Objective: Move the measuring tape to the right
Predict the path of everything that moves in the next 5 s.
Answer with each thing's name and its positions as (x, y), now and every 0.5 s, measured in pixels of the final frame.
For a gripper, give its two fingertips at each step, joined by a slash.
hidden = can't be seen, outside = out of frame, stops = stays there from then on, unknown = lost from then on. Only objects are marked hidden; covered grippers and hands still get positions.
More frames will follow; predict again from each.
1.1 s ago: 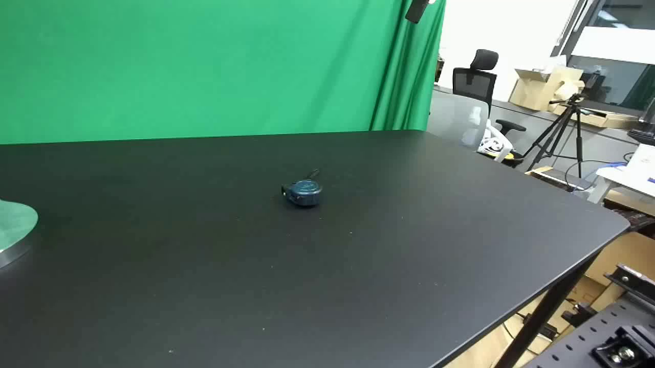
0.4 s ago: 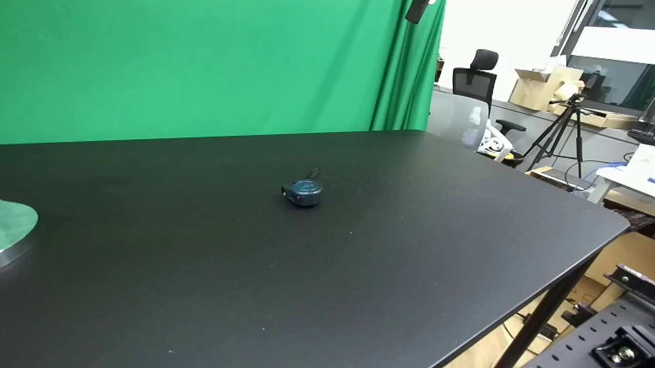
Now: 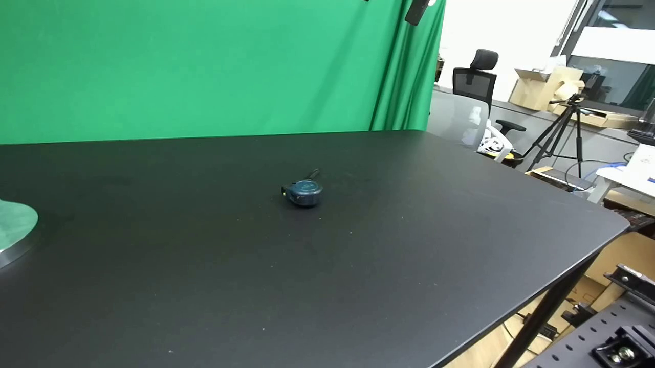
dark blue measuring tape: (304, 192) (304, 192) (304, 192) (304, 192) (304, 192) (304, 192) (304, 192) (305, 190) (310, 178) (318, 167) (349, 169)
black two-finger gripper: (365, 0)/(410, 24) (349, 45)/(391, 49) (312, 101)/(349, 95) (293, 143)/(331, 133) (294, 156)/(329, 144) (296, 180)/(329, 164) (294, 191)/(324, 177) (294, 198)/(320, 185) (298, 184)/(325, 174) (304, 172)/(332, 164) (335, 173)/(363, 166)

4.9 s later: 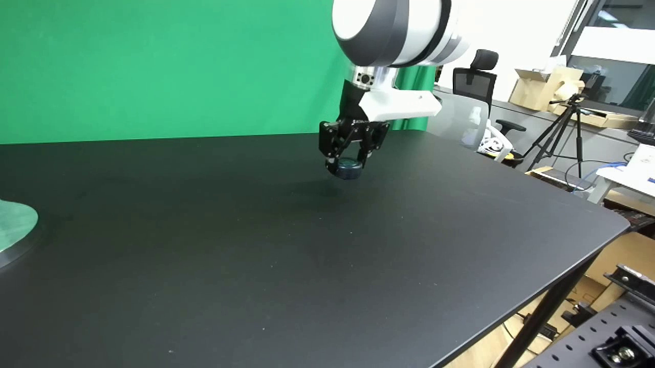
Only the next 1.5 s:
dark blue measuring tape: (347, 168) (360, 175) (366, 184) (366, 185)
black two-finger gripper: (334, 172)/(361, 165) (347, 179)/(374, 172) (352, 187)/(378, 180) (347, 181)/(382, 173)

